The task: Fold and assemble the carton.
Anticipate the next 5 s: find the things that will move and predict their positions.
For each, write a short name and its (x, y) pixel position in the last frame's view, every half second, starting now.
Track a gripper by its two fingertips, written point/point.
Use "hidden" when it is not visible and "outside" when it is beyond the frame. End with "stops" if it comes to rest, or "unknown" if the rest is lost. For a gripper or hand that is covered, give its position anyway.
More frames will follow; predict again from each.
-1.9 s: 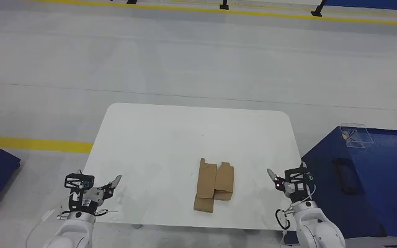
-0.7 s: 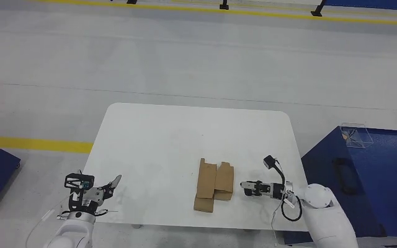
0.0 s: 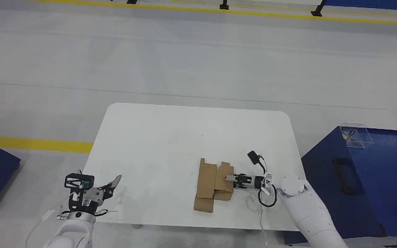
brown cardboard carton: (213, 184) (213, 171) (215, 157) (220, 149) (221, 149) (236, 164) (238, 157) (237, 155) (253, 124) (253, 113) (256, 124)
robot's right gripper: (225, 177)/(229, 181) (217, 175)/(217, 175) (234, 146)/(233, 146) (242, 145)/(241, 145) (242, 145)/(241, 145) (257, 152)/(256, 152) (240, 143)/(239, 143) (240, 143)/(239, 143) (252, 132)/(252, 132) (244, 134)/(244, 134) (284, 107)/(284, 108)

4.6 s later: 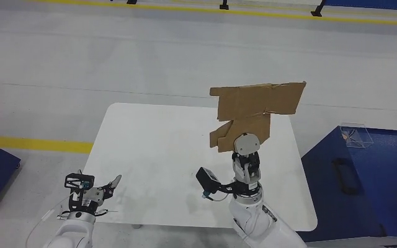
brown cardboard carton: (252, 112) (257, 127) (262, 142) (262, 144) (254, 120) (243, 121) (232, 122) (221, 123) (219, 145) (217, 167) (231, 178)
robot's right gripper: (244, 132)/(244, 132) (294, 110)/(294, 111) (284, 138)/(283, 138) (285, 142)/(284, 142) (267, 128)/(267, 127) (287, 123)/(288, 123) (244, 130)/(244, 129) (235, 142)/(235, 141) (244, 168)/(244, 167) (247, 182)/(246, 181) (240, 174)/(239, 174)

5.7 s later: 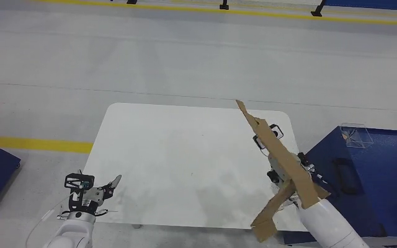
brown cardboard carton: (285, 171) (283, 127) (279, 146) (249, 155) (219, 157) (211, 168) (196, 192) (191, 196) (188, 191) (189, 159) (198, 159)
robot's left gripper: (81, 172)/(121, 177) (81, 172)/(121, 177) (81, 172)/(121, 177) (81, 172)/(121, 177) (81, 172)/(121, 177) (114, 175)/(135, 179) (156, 189)/(149, 186) (178, 202)/(176, 202) (175, 205)/(175, 205) (179, 171)/(179, 171) (190, 173)/(190, 173)
robot's right gripper: (286, 156)/(285, 157) (264, 137)/(264, 138) (277, 140)/(277, 140) (267, 143)/(267, 143) (238, 156)/(237, 156) (228, 165)/(227, 165) (207, 189)/(207, 189) (203, 190)/(203, 190) (212, 189)/(202, 189) (230, 180)/(221, 161) (215, 186)/(210, 172)

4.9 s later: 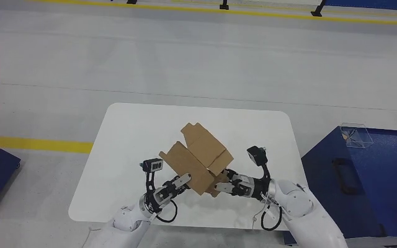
brown cardboard carton: (198, 160) (197, 156) (202, 162) (203, 170) (198, 174) (192, 193) (192, 194) (194, 190) (196, 186) (199, 181) (199, 185)
robot's left gripper: (191, 174)/(191, 174) (187, 172)/(187, 172) (162, 160)/(140, 161) (164, 161)/(141, 163) (156, 148)/(133, 151) (177, 149)/(154, 146) (187, 171)/(166, 150) (189, 173)/(166, 153) (188, 171)/(175, 157) (178, 176)/(179, 176) (172, 179)/(186, 177)
robot's right gripper: (217, 188)/(212, 170) (209, 176)/(208, 176) (213, 169)/(213, 169) (213, 168)/(213, 168) (209, 172)/(209, 172) (202, 196)/(202, 196) (205, 187)/(205, 188) (206, 182)/(206, 182) (208, 177)/(208, 177) (213, 179)/(213, 179) (210, 184)/(210, 184)

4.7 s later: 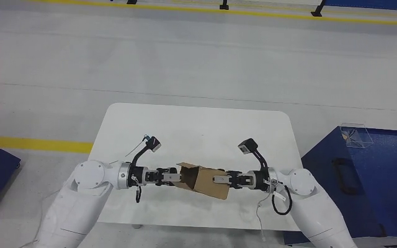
brown cardboard carton: (200, 180) (198, 187) (197, 190) (195, 192) (193, 186) (190, 169) (195, 163) (196, 162) (197, 164) (198, 166) (200, 169)
robot's left gripper: (179, 177)/(180, 176) (171, 179)/(187, 177) (175, 184)/(193, 183) (187, 186)/(194, 186) (192, 180)/(192, 180) (194, 175)/(194, 174) (202, 171)/(202, 170) (203, 169)/(203, 169) (203, 166)/(203, 166) (204, 167)/(204, 166) (207, 176)/(207, 175)
robot's right gripper: (212, 179)/(212, 179) (209, 187)/(209, 187) (209, 190)/(209, 190) (209, 192)/(209, 191) (226, 180)/(221, 172) (234, 168)/(230, 159) (221, 170)/(228, 160) (207, 175)/(219, 165) (214, 178)/(223, 164) (214, 174)/(224, 162) (217, 165)/(229, 156)

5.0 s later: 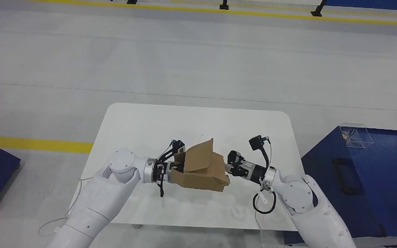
brown cardboard carton: (200, 169) (198, 170) (200, 172) (201, 173) (198, 165) (198, 164) (197, 163) (196, 161) (195, 159) stops
robot's left gripper: (207, 176)/(207, 175) (205, 180)/(205, 179) (207, 178)/(207, 177) (208, 180)/(208, 180) (206, 172)/(206, 172) (205, 163)/(205, 163) (209, 171)/(209, 171) (207, 168)/(207, 168) (207, 166)/(207, 165) (203, 162)/(203, 162) (203, 160)/(203, 160)
robot's right gripper: (217, 165)/(229, 156) (217, 161)/(228, 153) (227, 167)/(232, 157) (211, 172)/(222, 161) (218, 167)/(227, 158) (221, 169)/(231, 158) (213, 172)/(223, 159) (218, 163)/(230, 152) (220, 141)/(243, 133) (205, 152)/(230, 140) (201, 154)/(226, 142)

